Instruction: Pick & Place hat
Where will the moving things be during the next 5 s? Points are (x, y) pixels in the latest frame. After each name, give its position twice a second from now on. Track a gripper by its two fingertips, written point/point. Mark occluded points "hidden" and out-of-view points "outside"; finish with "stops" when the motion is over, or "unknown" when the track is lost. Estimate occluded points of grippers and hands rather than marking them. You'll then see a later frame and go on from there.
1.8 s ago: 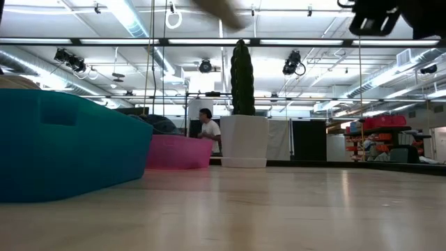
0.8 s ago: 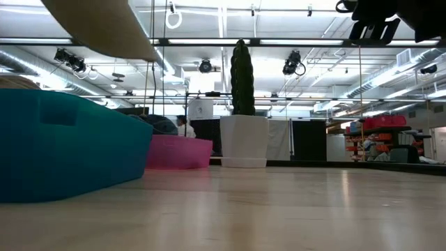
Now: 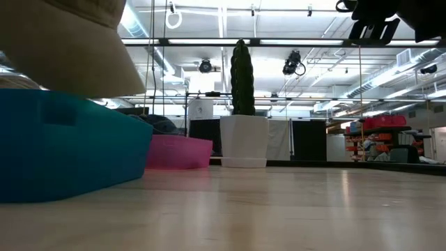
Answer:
tan baseball cap: (61, 29) (56, 40) (56, 42) (53, 47) (59, 61) (40, 78) (30, 90) (19, 102) (10, 112) (19, 88) (19, 82)
robot's left gripper: outside outside outside outside (115, 16)/(116, 16) (64, 51)/(65, 51) (30, 60)/(30, 60) (20, 106)/(22, 106) (5, 130)/(6, 130) (21, 93)/(39, 90) (19, 42)/(58, 27)
robot's right gripper: outside outside outside outside outside outside outside outside outside/(323, 2) stops

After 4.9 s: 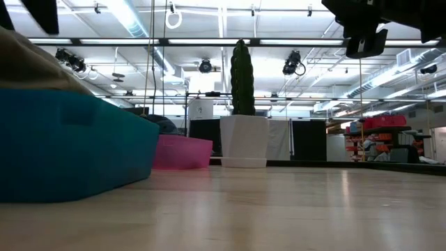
robot's left gripper: (18, 51)/(56, 40) outside outside outside outside outside outside outside outside outside (114, 10)/(114, 10)
robot's right gripper: outside/(322, 2) outside outside outside outside outside outside stops

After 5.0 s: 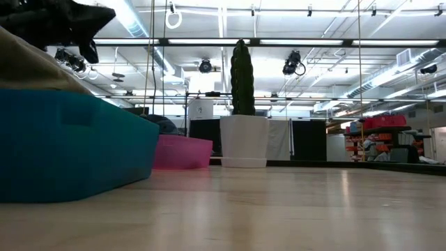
robot's left gripper: (114, 10)/(114, 10) (117, 29)/(117, 29) (117, 58)/(117, 58) stops
robot's right gripper: outside outside outside outside outside outside outside outside outside (372, 9)/(372, 9) (367, 43)/(367, 43)

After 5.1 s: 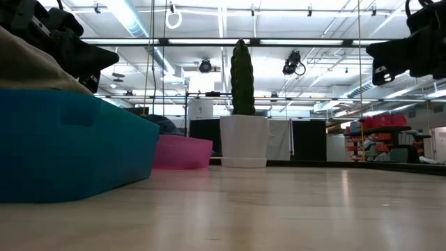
robot's right gripper: (368, 50)/(368, 50) (360, 62)/(360, 62) stops

